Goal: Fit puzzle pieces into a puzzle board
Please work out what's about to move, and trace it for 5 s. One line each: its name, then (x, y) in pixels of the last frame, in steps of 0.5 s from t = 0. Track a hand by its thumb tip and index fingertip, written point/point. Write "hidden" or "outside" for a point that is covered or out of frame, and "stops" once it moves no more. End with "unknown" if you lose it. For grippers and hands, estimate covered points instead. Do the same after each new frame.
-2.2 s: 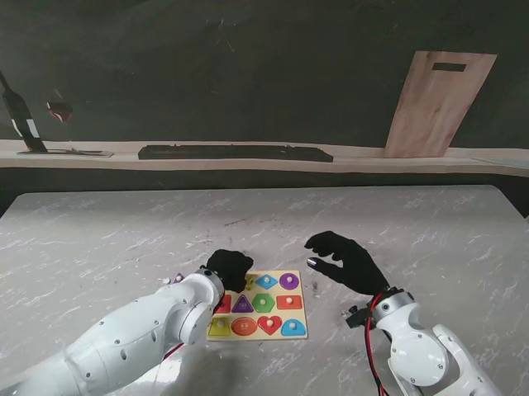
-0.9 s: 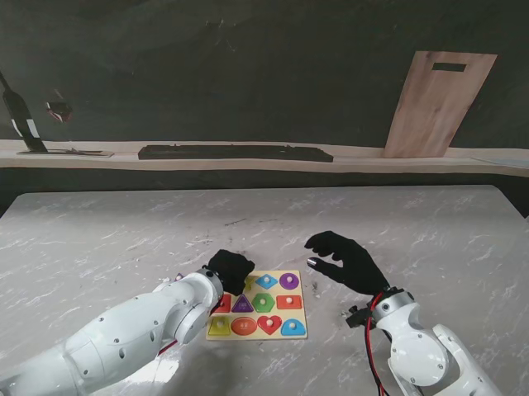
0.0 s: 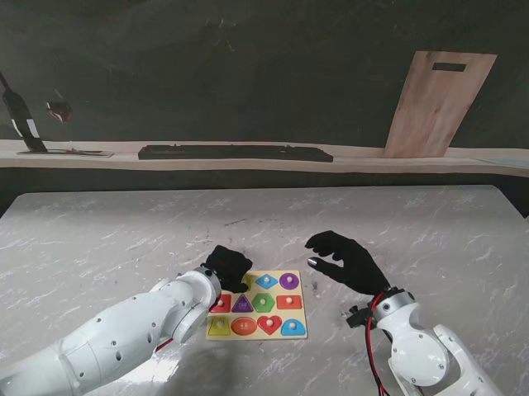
left hand: (246, 288)/(248, 270) (250, 282)/(246, 255) (224, 278)/(223, 253) (200, 278)/(202, 255) (185, 284)/(188, 263) (183, 285)/(188, 265) (181, 284)/(188, 264) (181, 284)/(188, 265) (179, 285)/(184, 270) (179, 286)/(183, 273) (179, 286)/(182, 274)

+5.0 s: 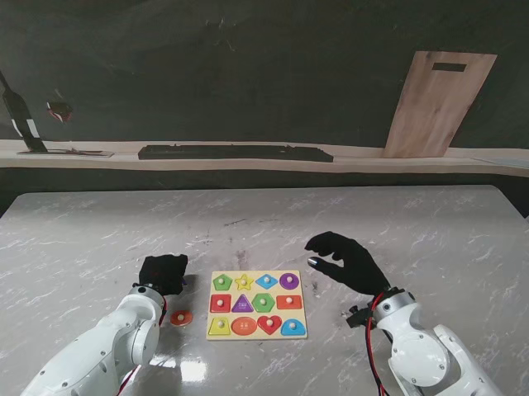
purple triangle puzzle piece: (177, 280) (198, 276) (220, 282) (239, 297) (244, 305) stops
left hand: (179, 286)/(182, 274) (199, 283)/(203, 271) (222, 288)/(223, 276) (242, 301)/(243, 289) (247, 309)/(248, 296) (247, 310)/(249, 298) (247, 310)/(249, 297) (247, 311)/(249, 298) (247, 312)/(250, 297) (250, 308)/(251, 284) (239, 297)/(240, 268)

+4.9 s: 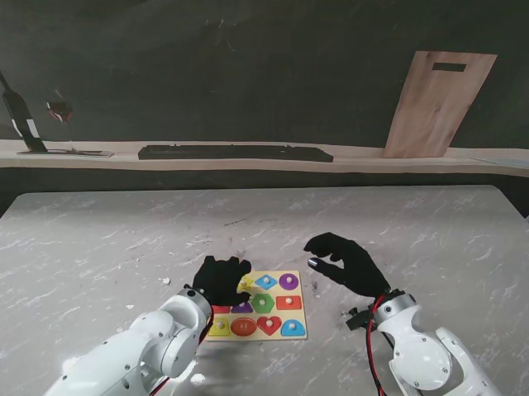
left hand: (249, 296)/(249, 266) (200, 304)/(205, 279) (184, 323)/(191, 297) (186, 323)/(192, 300) (183, 325)/(190, 302) (183, 324)/(190, 303) (183, 324)/(191, 306) (183, 323)/(190, 307) (183, 321)/(189, 308) stops

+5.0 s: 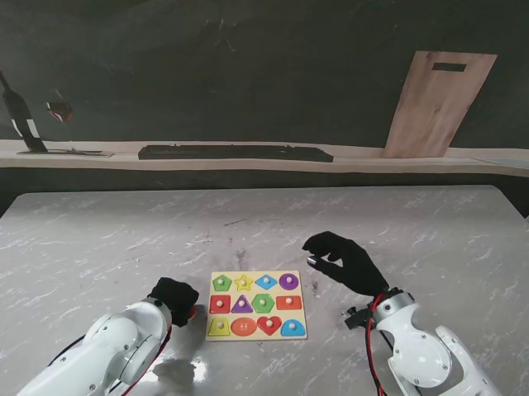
orange oval puzzle piece: (184, 313) (184, 314) (197, 307) (221, 310) (240, 319) (245, 325) stops
left hand: (184, 319)/(190, 307) (184, 320)/(189, 307) (195, 314)/(202, 301) (218, 318)/(225, 304) (238, 327)/(245, 313) (242, 333)/(249, 319) stops

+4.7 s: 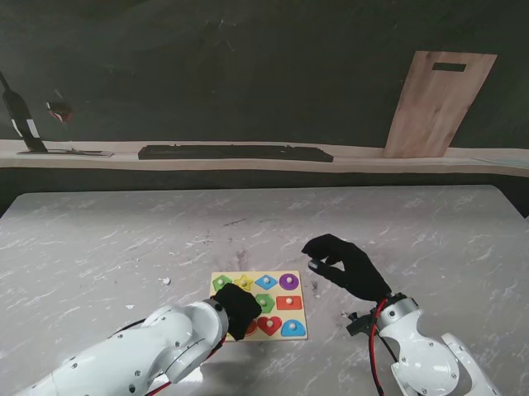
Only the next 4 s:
left hand: (241, 335)/(250, 321) (241, 335)/(250, 321) (246, 332)/(253, 310) (260, 332)/(258, 295) (260, 295)/(252, 259) (251, 286)/(248, 247) (242, 283)/(245, 238) (231, 273)/(235, 229) (226, 277)/(229, 232)
right hand: (309, 263)/(302, 252) (308, 263)/(301, 252) (308, 264)/(301, 252) (306, 266)/(298, 253) (298, 270)/(293, 257) (301, 278)/(295, 253) (305, 288)/(299, 247) (311, 287)/(305, 238) (312, 287)/(307, 238)

